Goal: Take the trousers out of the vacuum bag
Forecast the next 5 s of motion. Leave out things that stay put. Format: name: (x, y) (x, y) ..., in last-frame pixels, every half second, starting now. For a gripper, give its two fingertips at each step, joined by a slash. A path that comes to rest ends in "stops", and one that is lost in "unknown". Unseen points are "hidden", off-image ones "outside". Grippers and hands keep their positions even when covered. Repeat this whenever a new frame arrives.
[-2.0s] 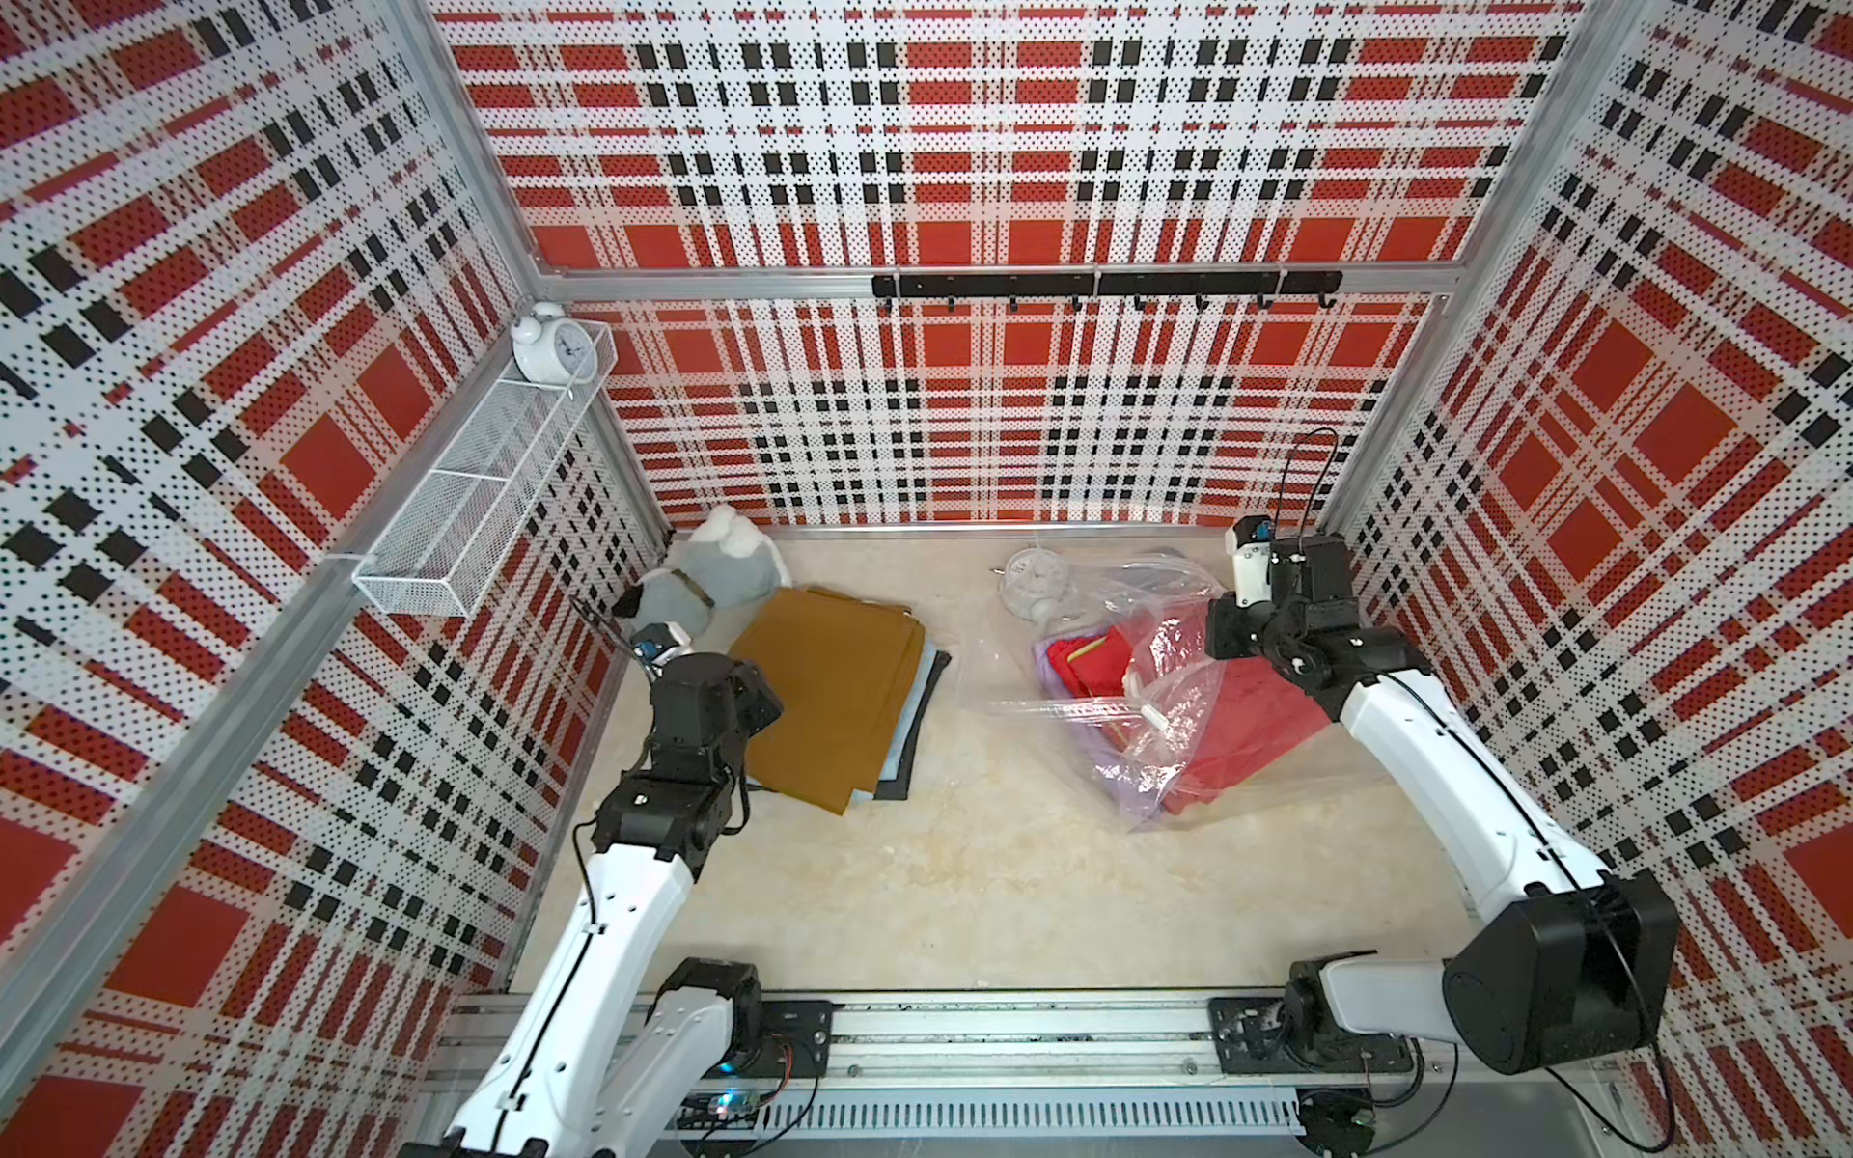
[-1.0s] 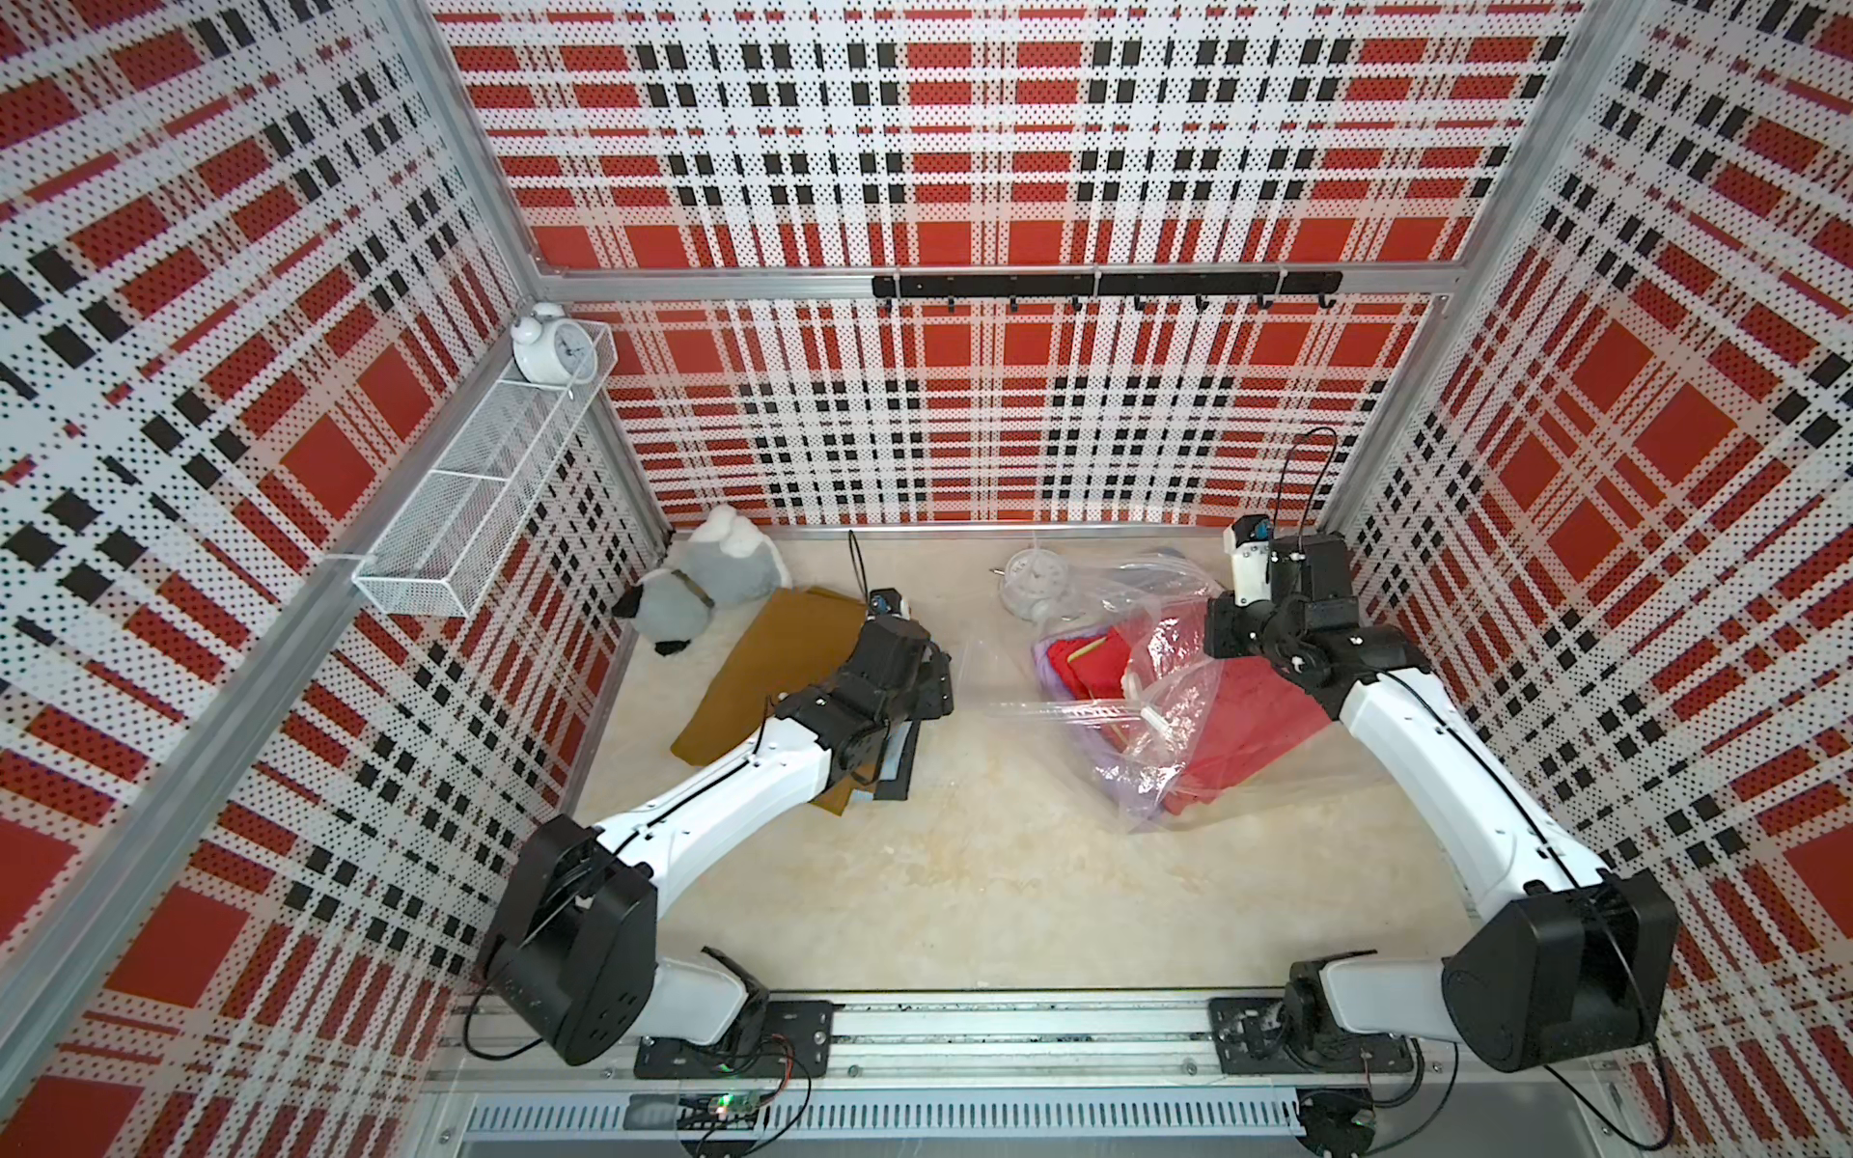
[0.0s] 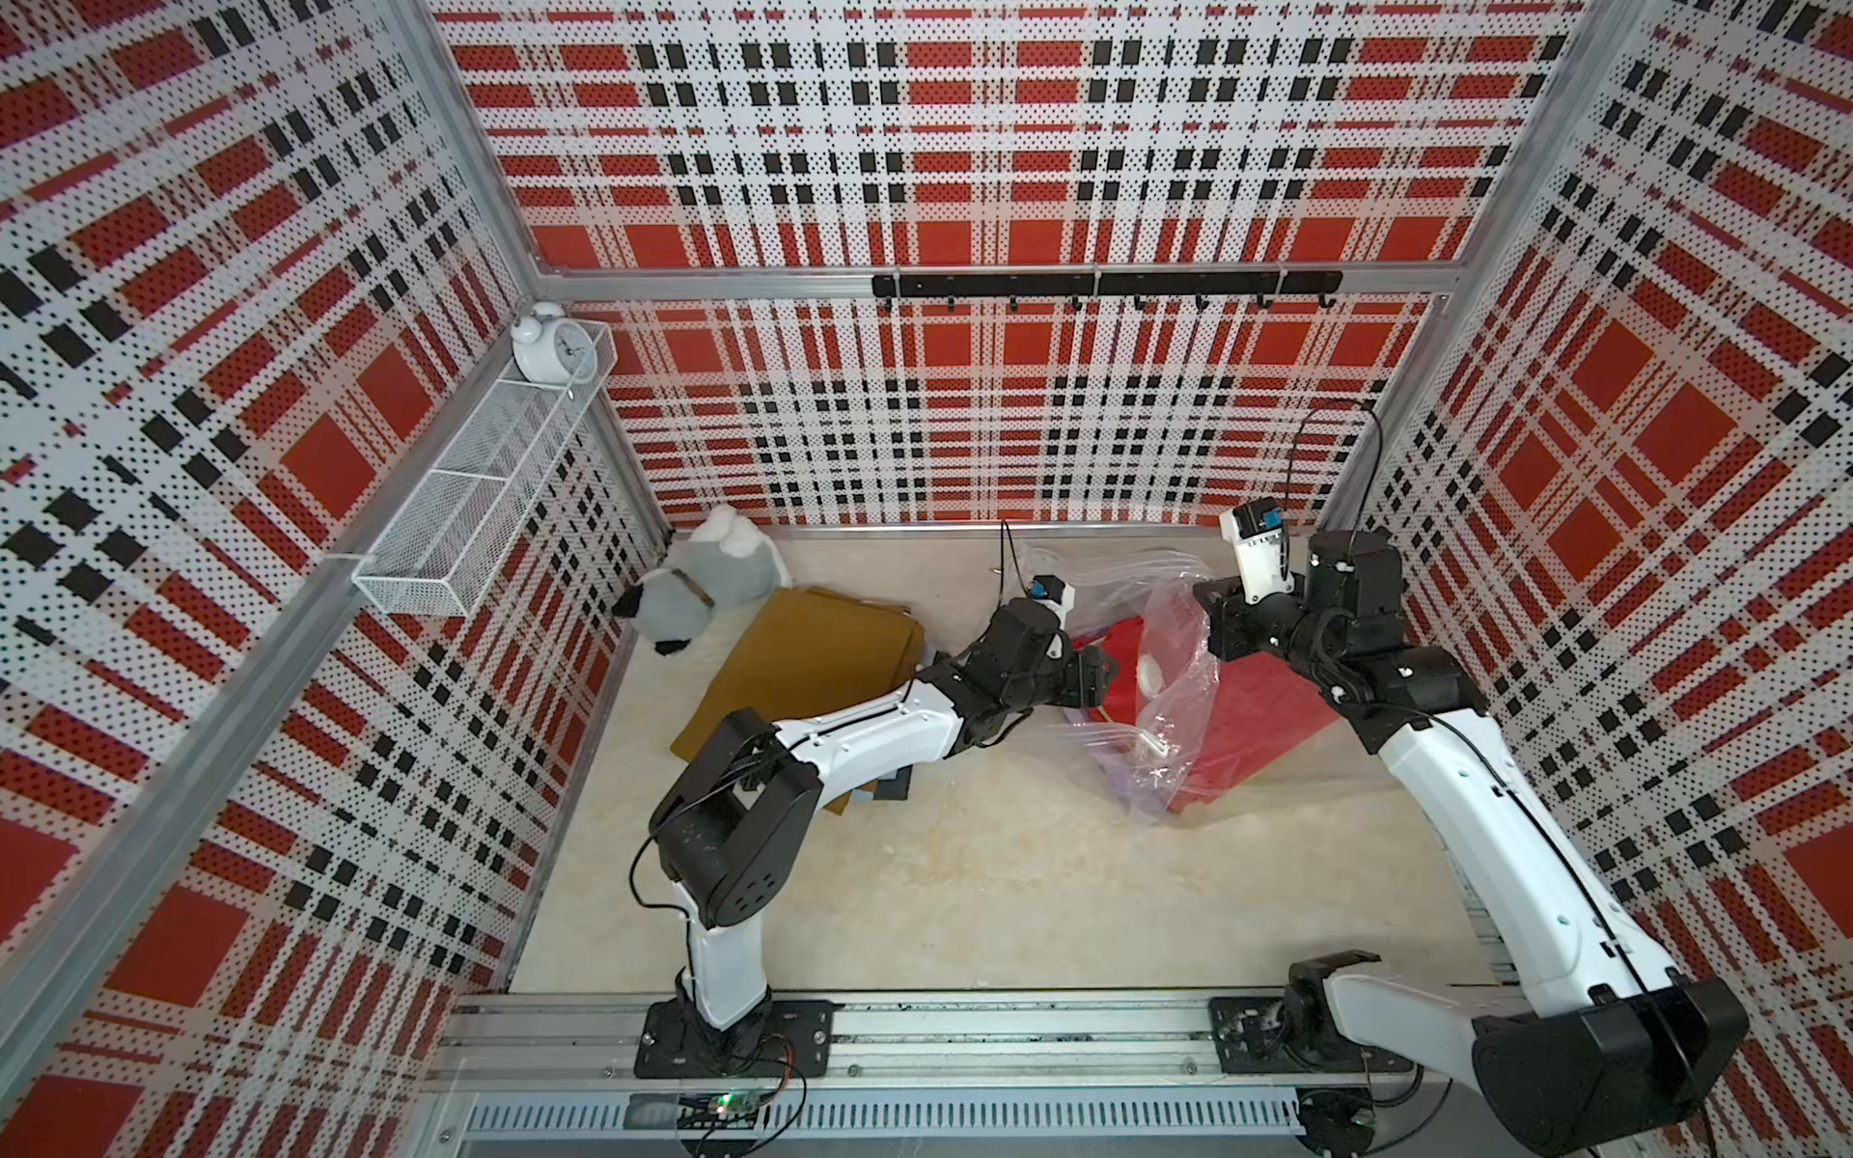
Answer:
red folded trousers: (1190, 698) (1190, 698) (1190, 698) (1190, 698) (1186, 697) (1165, 696) stops
robot's left gripper: (1072, 664)/(1118, 668) (1097, 700)/(1135, 699) (1108, 721)/(1135, 720) (1123, 719)/(1125, 719) (1114, 693)/(1116, 693) (1062, 659)/(1063, 659) (1044, 669)/(1069, 666) (1032, 701)/(1076, 696) (1053, 716)/(1095, 711) (1077, 715)/(1109, 711) (1088, 718)/(1118, 714)

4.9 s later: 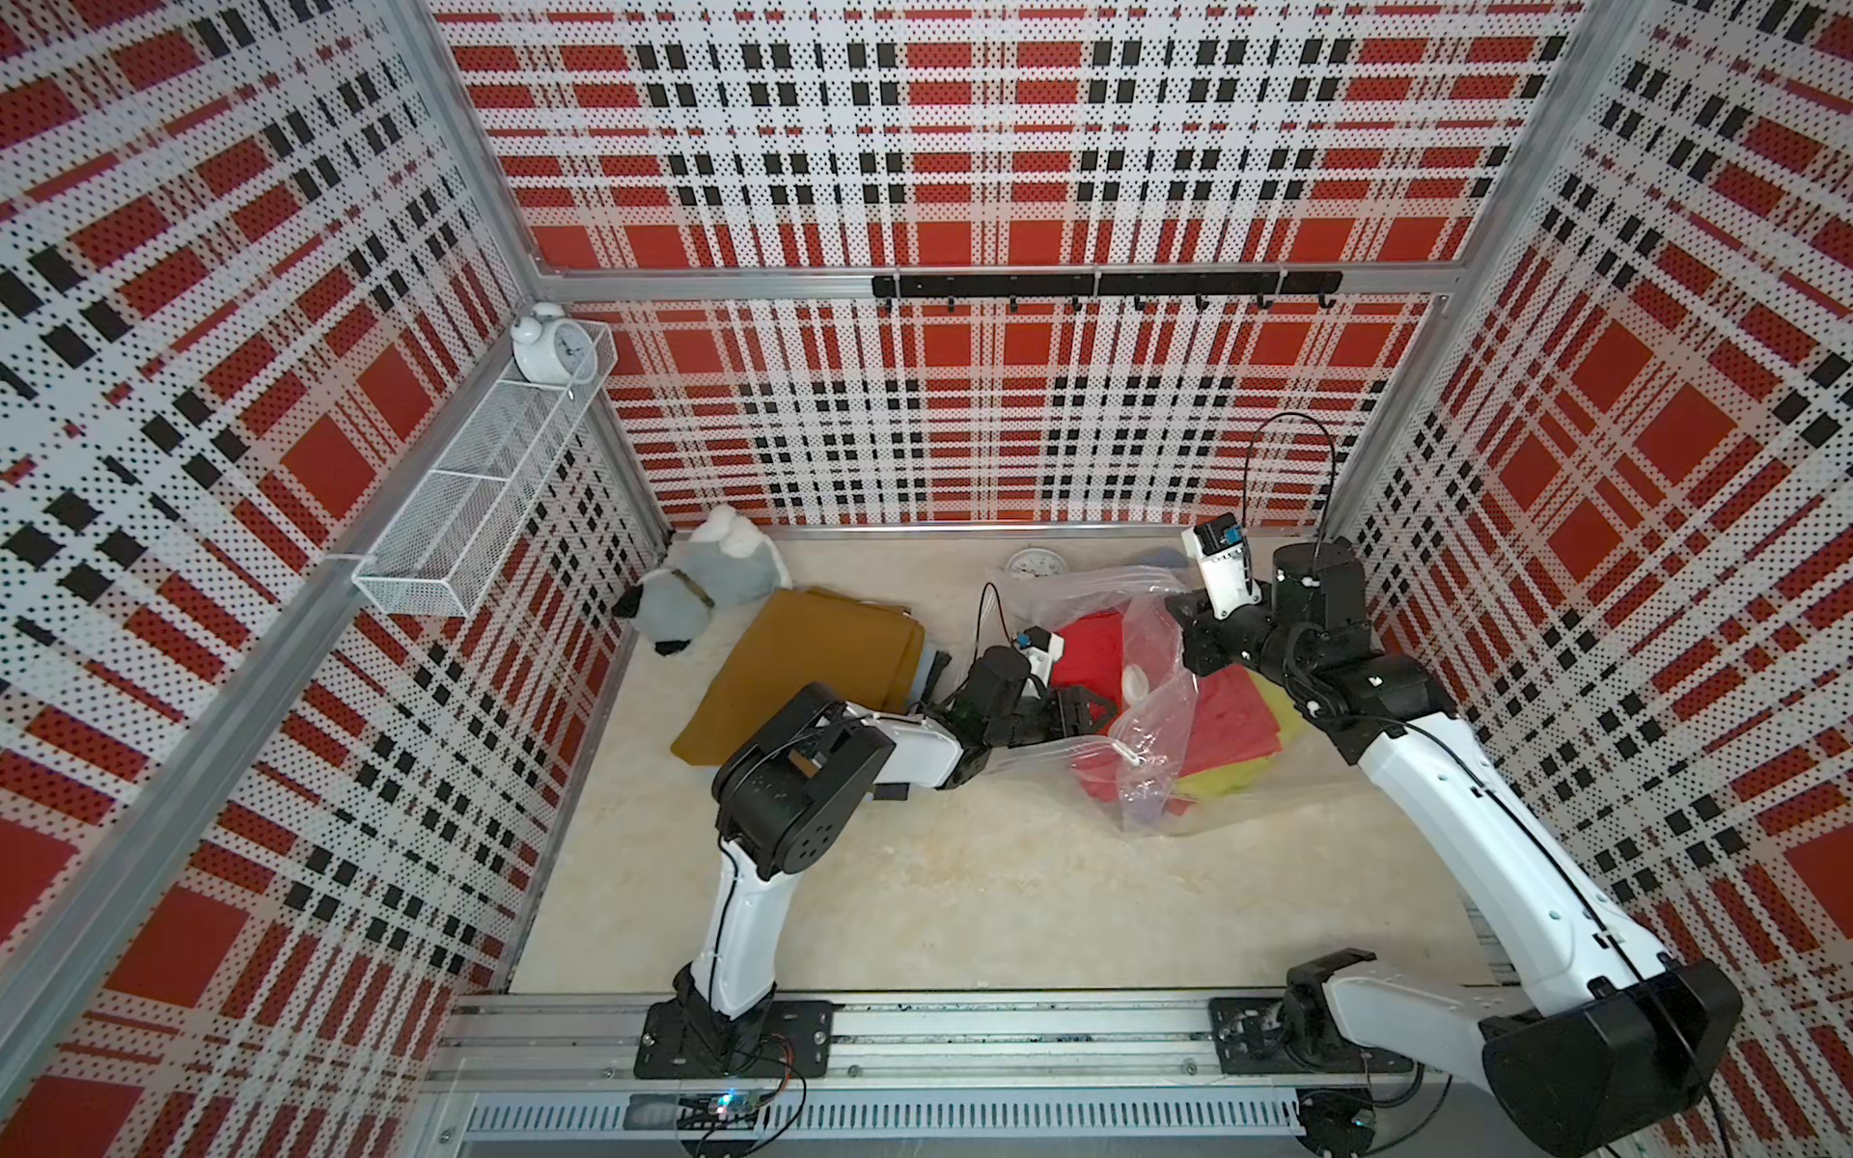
red folded trousers: (1152, 695) (1152, 695) (1151, 695) (1128, 699) (1066, 668) (975, 611) (869, 541) (831, 542) (828, 554) (818, 521) (839, 593)
robot's left gripper: (1086, 716)/(1117, 711) (1099, 716)/(1106, 714) (1099, 702)/(1106, 701) (1083, 691)/(1093, 693) (1029, 638)/(1039, 640) (979, 572)/(989, 572) (840, 503)/(850, 501) (784, 490)/(794, 487) (798, 510)/(807, 507) (794, 483)/(803, 480) (805, 549)/(814, 546)

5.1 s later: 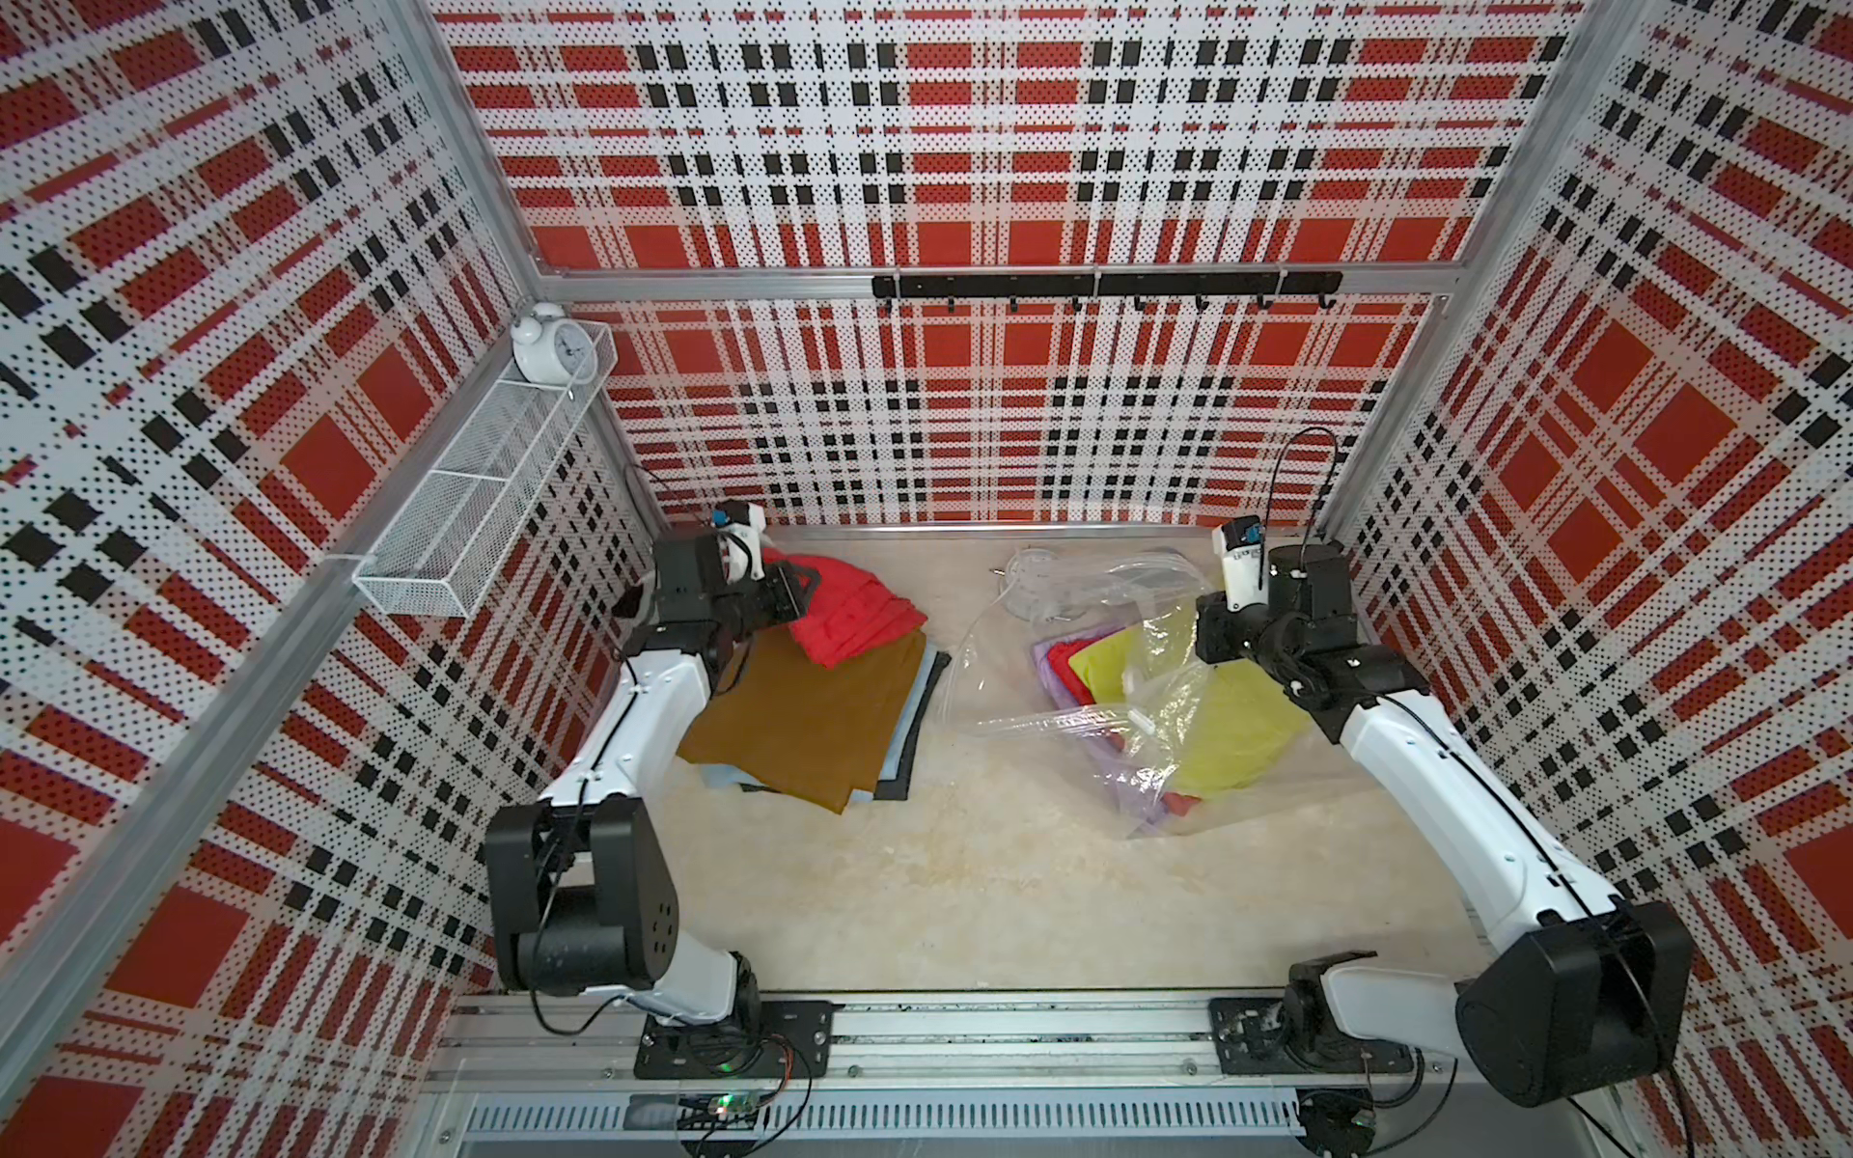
red folded trousers: (843, 605) (840, 626) (840, 657) (830, 626) (818, 579) (807, 537) (808, 532) (822, 582) (831, 624) (831, 648) (830, 662)
robot's left gripper: (807, 574)/(816, 572) (795, 591)/(803, 588) (800, 652)/(807, 648) (804, 688)/(812, 683) (780, 558)/(787, 552) (770, 483)/(776, 478) (772, 479)/(778, 474) (787, 545)/(793, 540) (794, 613)/(800, 608) (798, 664)/(805, 659) (797, 695)/(804, 689)

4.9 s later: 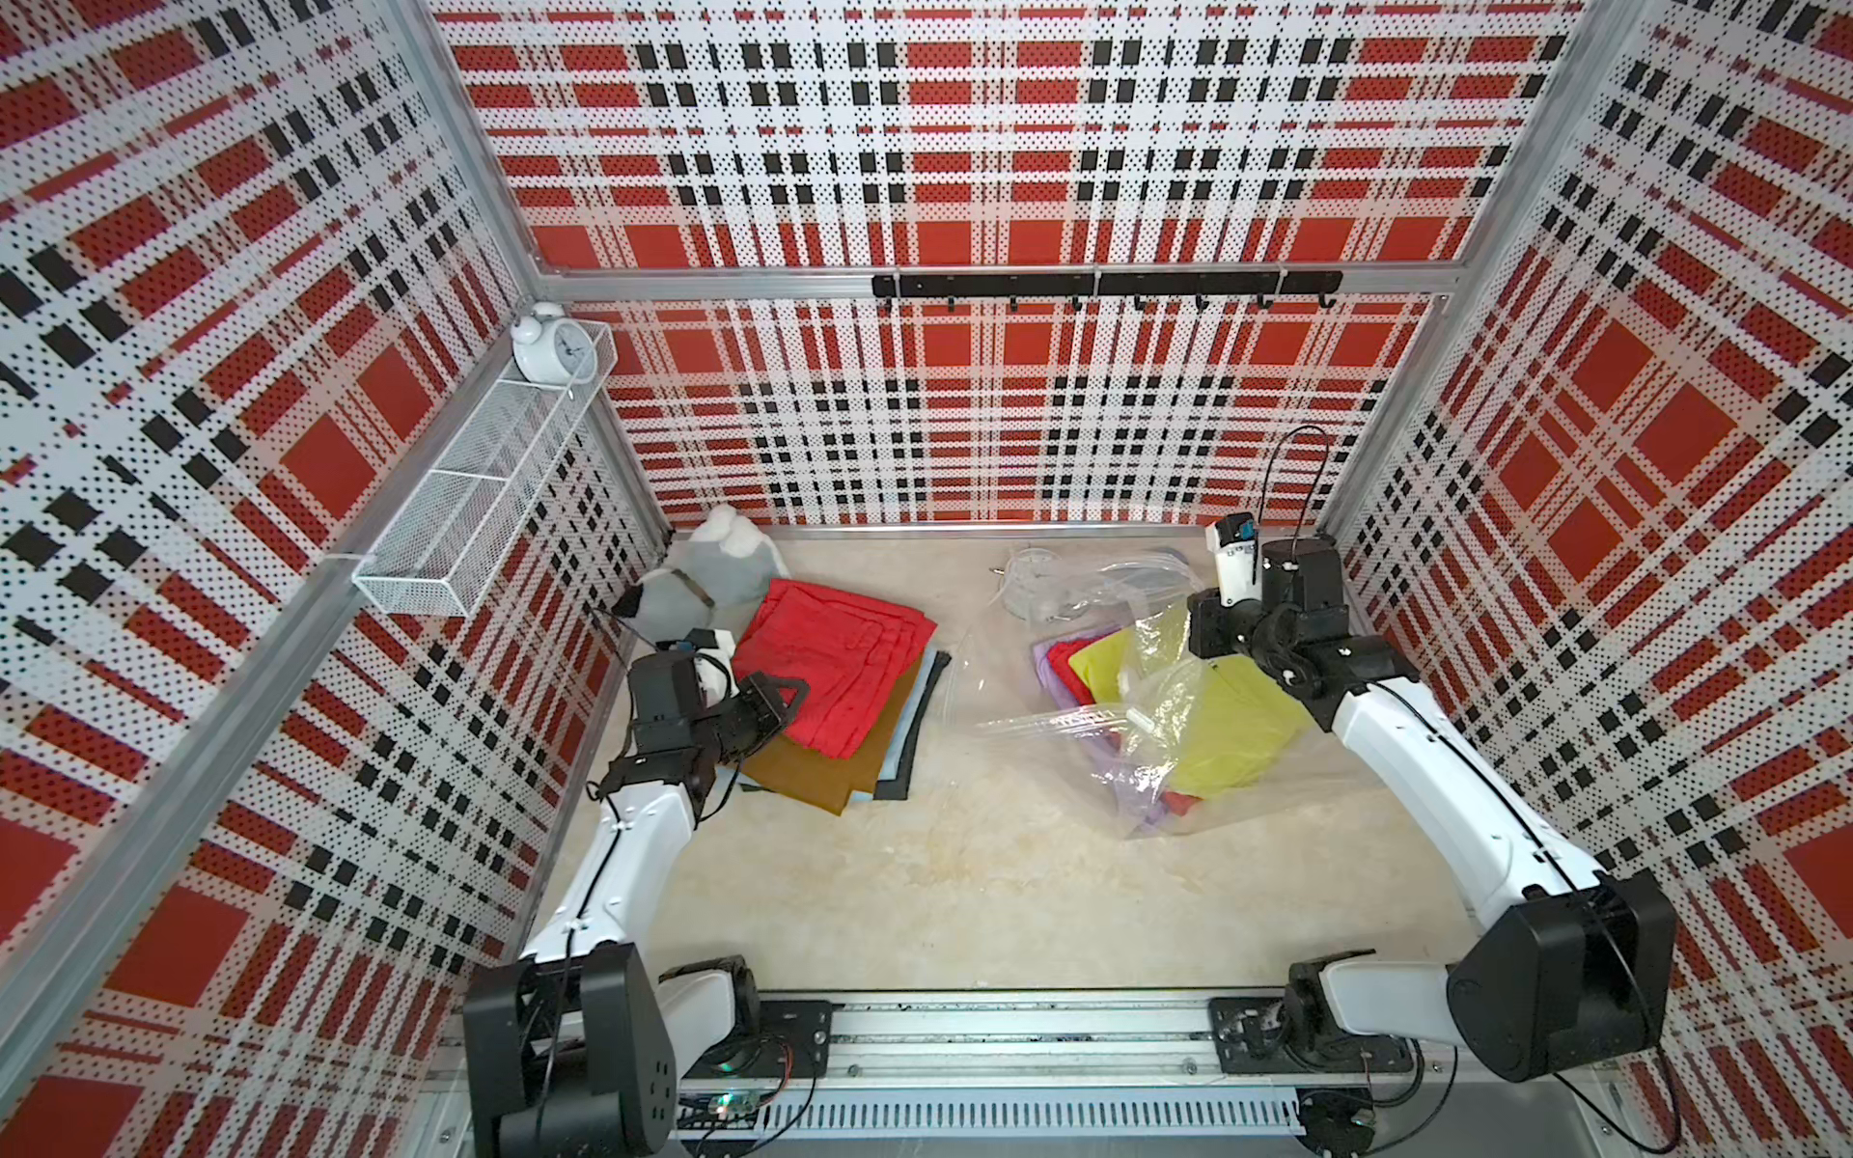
robot's left gripper: (798, 693)/(804, 687) (793, 710)/(799, 704) (732, 698)/(754, 685) (717, 679)/(745, 666) (772, 729)/(796, 715) (790, 703)/(820, 687) (982, 613)/(1023, 615) (1053, 668)/(1086, 669) (1078, 693)/(1105, 689) (1099, 706)/(1123, 701) (1108, 706)/(1130, 701)
robot's right gripper: (1192, 602)/(1193, 602) (1191, 602)/(1192, 601) (1188, 603)/(1189, 603) (1187, 602)/(1188, 602) (1186, 601)/(1187, 601) (1186, 600)/(1187, 600) (1153, 586)/(1154, 586) (1136, 580)/(1137, 580) stops

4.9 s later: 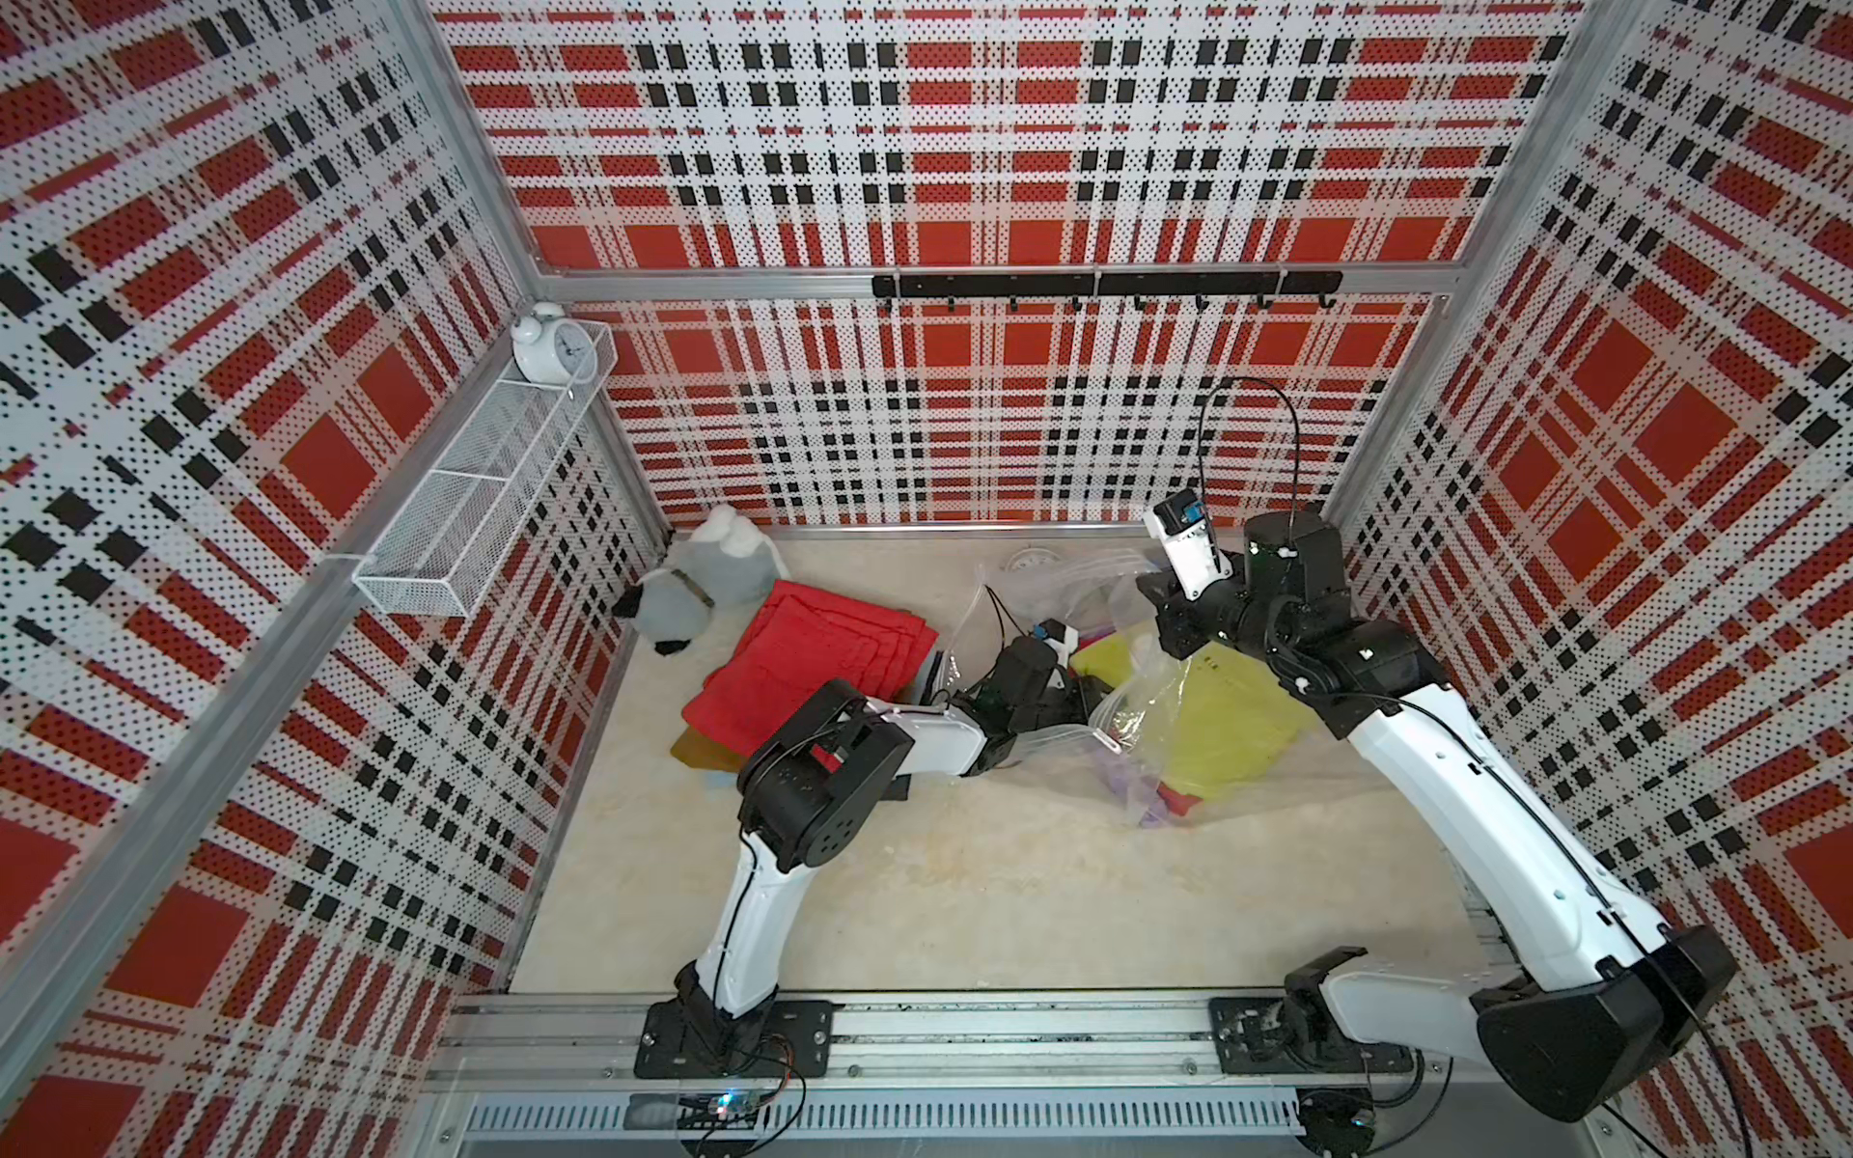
yellow folded trousers: (1193, 701) (1193, 701) (1193, 701) (1173, 694) (1153, 687) (1123, 687) (1102, 693) stops
robot's left gripper: (1106, 707)/(1128, 702) (1099, 712)/(1124, 707) (1106, 711)/(1123, 708) (1118, 698)/(1120, 698) (1068, 649)/(1070, 649) (1034, 639)/(1036, 639) (1002, 671)/(1012, 669) (1005, 685)/(1033, 679) (1001, 710)/(1031, 704) (1004, 727)/(1039, 722) (1038, 721)/(1061, 717)

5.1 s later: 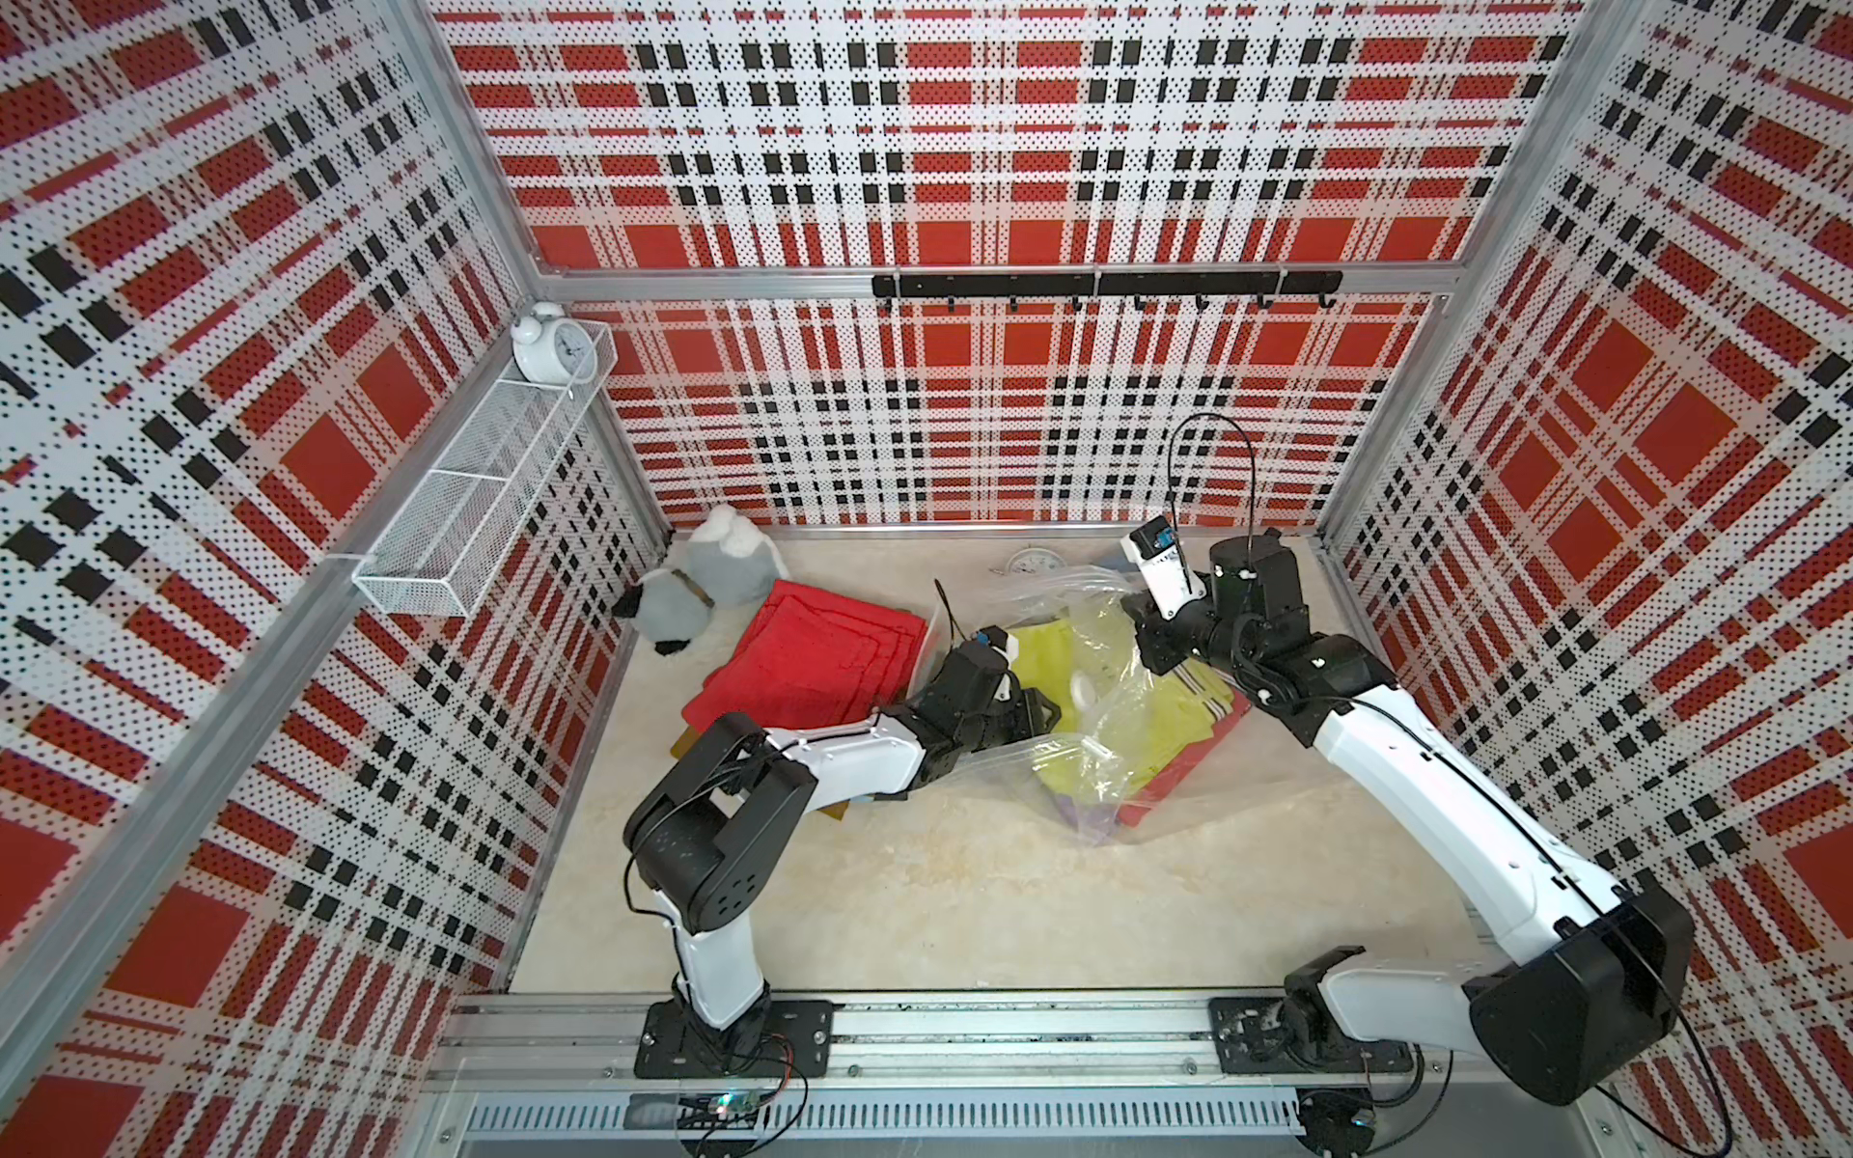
yellow folded trousers: (1109, 698) (1109, 698) (1109, 698) (1118, 698) (1109, 699) (1099, 700) (1088, 693) (1080, 665) (1119, 657) (1087, 623) (1018, 575)
clear plastic vacuum bag: (1147, 692) (1147, 692) (1147, 692) (1147, 692) (1149, 691) (1151, 690) (1155, 686) (1166, 677) (1195, 673) stops
robot's left gripper: (1036, 718)/(1061, 714) (1030, 714)/(1058, 709) (1041, 726)/(1068, 720) (1067, 710)/(1087, 706) (1072, 701)/(1078, 701) (1073, 714)/(1080, 715) (1043, 686)/(1050, 686) (1065, 623)/(1071, 623) (1116, 614)/(1122, 615) (1095, 596)/(1101, 595) (1045, 553)/(1050, 552)
robot's right gripper: (1126, 602)/(1127, 602) (1125, 603)/(1126, 602) (1125, 605)/(1126, 604) (1125, 606)/(1126, 605) (1128, 605)/(1129, 604) (1134, 604)/(1135, 603) (1152, 599)/(1153, 598) (1199, 598)/(1200, 598) (1254, 593)/(1255, 593) (1214, 595)/(1214, 595) (1207, 598)/(1208, 597)

